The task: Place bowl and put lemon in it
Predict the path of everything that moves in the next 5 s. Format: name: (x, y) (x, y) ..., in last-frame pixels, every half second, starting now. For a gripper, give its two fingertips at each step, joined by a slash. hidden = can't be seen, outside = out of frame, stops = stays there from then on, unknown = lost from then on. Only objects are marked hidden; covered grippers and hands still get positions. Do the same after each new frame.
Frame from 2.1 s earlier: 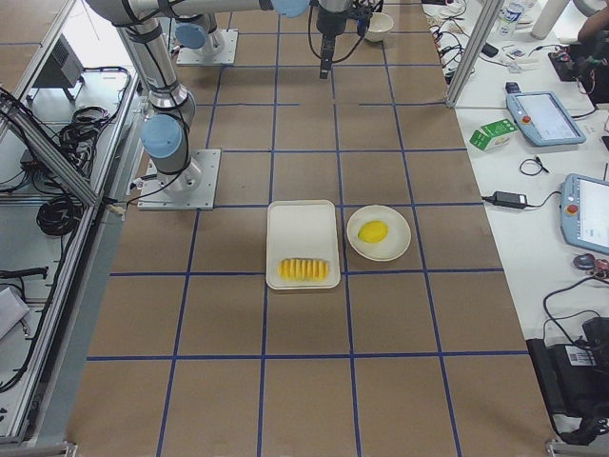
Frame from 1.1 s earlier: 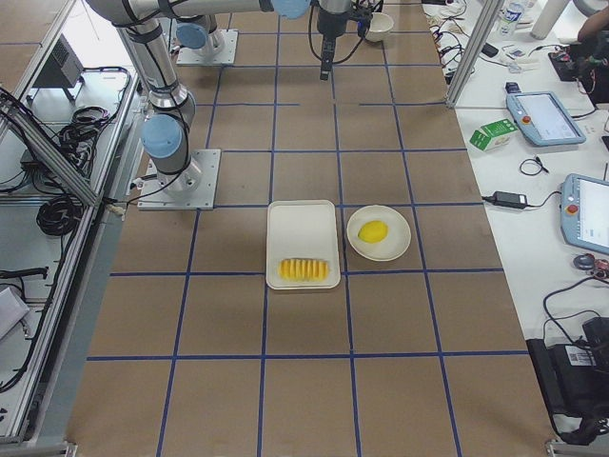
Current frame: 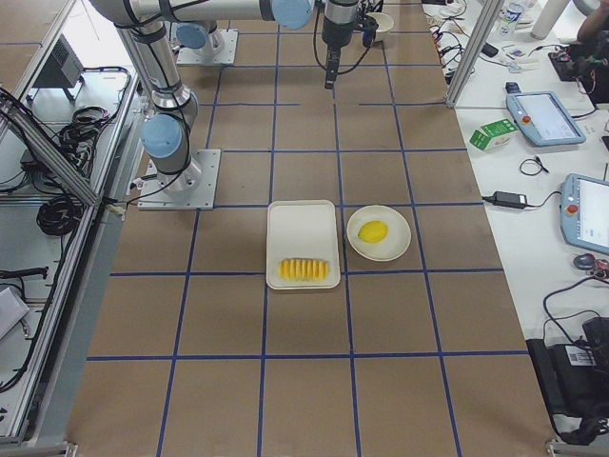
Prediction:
yellow lemon: (373, 231) (373, 231) (373, 231) (373, 231) (373, 231) (373, 231) (373, 231) (373, 231) (374, 231) (375, 231) (373, 218)
robot's left gripper: outside outside outside outside outside outside outside outside outside/(372, 7) (375, 9)/(376, 19) (375, 14)/(376, 24)
robot's right gripper: (330, 68)/(328, 88) (334, 75)/(332, 94) (342, 98)/(344, 117) (350, 138)/(357, 161) (366, 185)/(375, 209) (369, 205)/(377, 229) (369, 216)/(375, 240) (367, 217)/(371, 241) (367, 220)/(372, 243) (369, 225)/(372, 240) (371, 213)/(374, 229)

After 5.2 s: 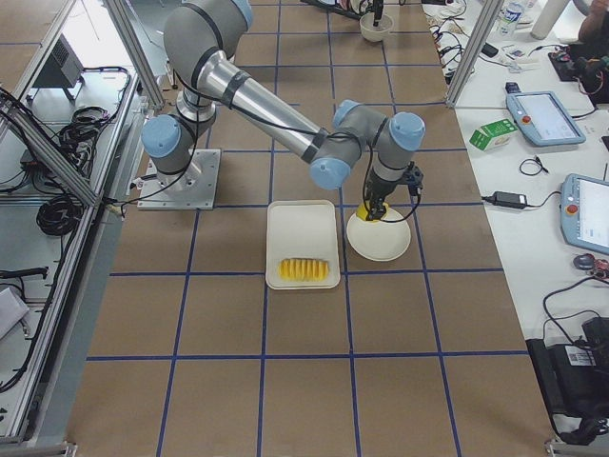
yellow lemon: (372, 210) (368, 178) (363, 146) (359, 114) (352, 101) (349, 91) (349, 89) stops
small white bowl: (376, 27) hidden hidden hidden hidden (353, 75) (349, 83) (345, 90) (342, 95) stops
robot's left gripper: (374, 15)/(376, 25) (374, 20)/(375, 22) (373, 18)/(373, 18) (368, 22)/(368, 22) (358, 47)/(358, 47) (347, 69)/(347, 69) (341, 78)/(341, 78) (338, 80)/(338, 80) (341, 61)/(343, 69) (343, 16)/(344, 27) outside/(338, 0)
robot's right gripper: (367, 202)/(369, 218) (359, 148)/(358, 163) (353, 116)/(353, 130) (356, 105)/(355, 119) (351, 89)/(349, 102) (343, 88)/(342, 100) (343, 87)/(341, 99) (346, 83)/(344, 94) (347, 77)/(345, 88) (346, 73)/(345, 84) (343, 79)/(343, 89)

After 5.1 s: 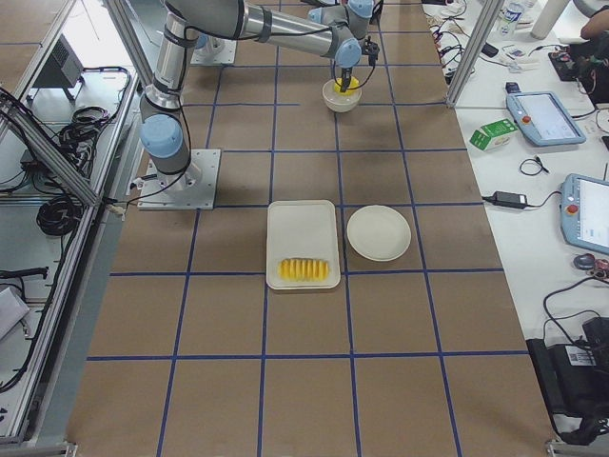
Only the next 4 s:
yellow lemon: (346, 86) (344, 90) (341, 94) stops
robot's right gripper: (343, 80)/(343, 91) (340, 86)/(339, 96) (336, 90)/(336, 101) (344, 80)/(343, 97) (352, 74)/(349, 92) (340, 75)/(337, 93) (328, 72)/(328, 91) (325, 74)/(325, 93) (322, 68)/(321, 87)

